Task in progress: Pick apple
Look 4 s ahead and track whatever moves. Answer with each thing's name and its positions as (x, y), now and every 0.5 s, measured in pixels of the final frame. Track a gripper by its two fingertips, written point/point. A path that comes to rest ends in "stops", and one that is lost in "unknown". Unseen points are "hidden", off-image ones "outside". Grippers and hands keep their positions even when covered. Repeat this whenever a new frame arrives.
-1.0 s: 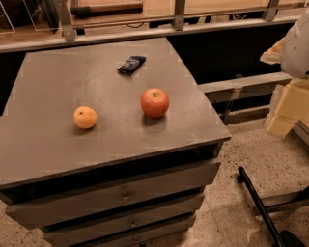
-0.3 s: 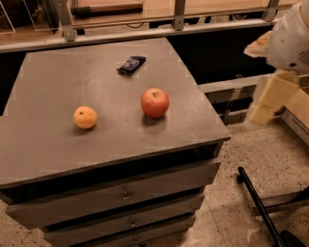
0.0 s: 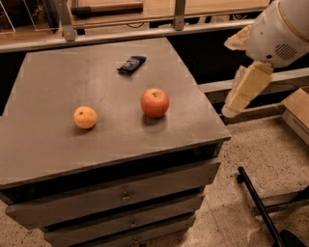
red apple: (154, 103) (154, 103) (154, 103) (154, 103) (154, 103) (154, 103) (154, 104) (151, 100) (145, 82)
robot gripper: (227, 114)/(225, 44) (191, 102)/(193, 47) (173, 104)/(175, 56) (166, 114)/(166, 68) (160, 122)/(159, 77) (157, 122)/(156, 82) (153, 118)/(152, 89) (150, 110)/(147, 87) (145, 92)/(141, 68)

